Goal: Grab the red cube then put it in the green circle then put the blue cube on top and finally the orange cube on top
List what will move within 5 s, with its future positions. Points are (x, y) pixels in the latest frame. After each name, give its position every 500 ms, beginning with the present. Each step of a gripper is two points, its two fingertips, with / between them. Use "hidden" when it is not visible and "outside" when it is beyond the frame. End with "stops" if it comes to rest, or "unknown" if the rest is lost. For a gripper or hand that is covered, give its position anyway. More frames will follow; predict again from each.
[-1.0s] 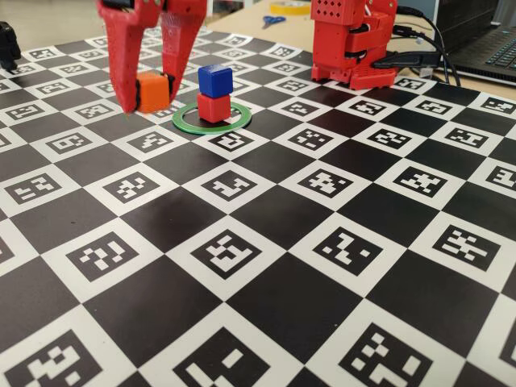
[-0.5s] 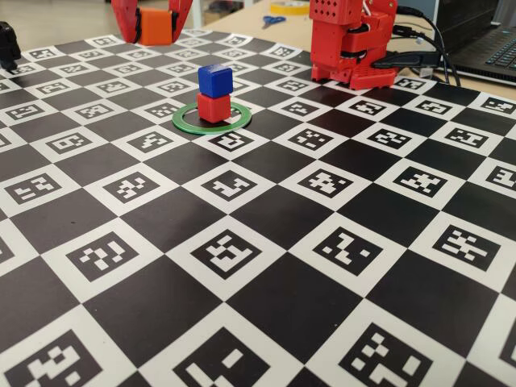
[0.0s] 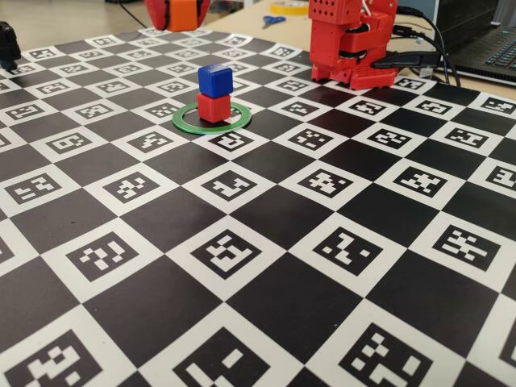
orange cube: (181, 15) (207, 23) (210, 33) (214, 44) (217, 54) (212, 55) stops
red robot gripper: (162, 29)/(197, 27) (191, 38)/(223, 33) (195, 48)/(227, 43) (199, 59)/(230, 52) (203, 69)/(234, 62) (174, 60)/(229, 56) outside outside outside outside (242, 43)/(244, 42)

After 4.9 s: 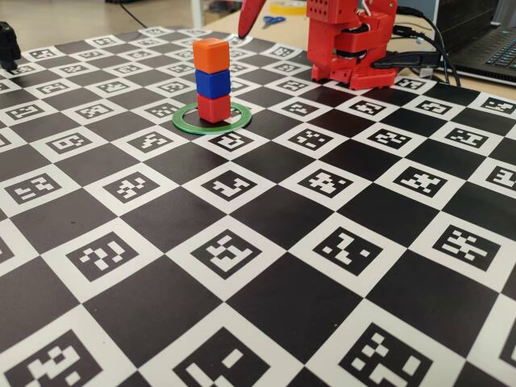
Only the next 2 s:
red robot gripper: (240, 37)/(243, 36) (250, 64)/(251, 63) (260, 92)/(259, 89) (268, 95)/(264, 93) (280, 97)/(275, 95)

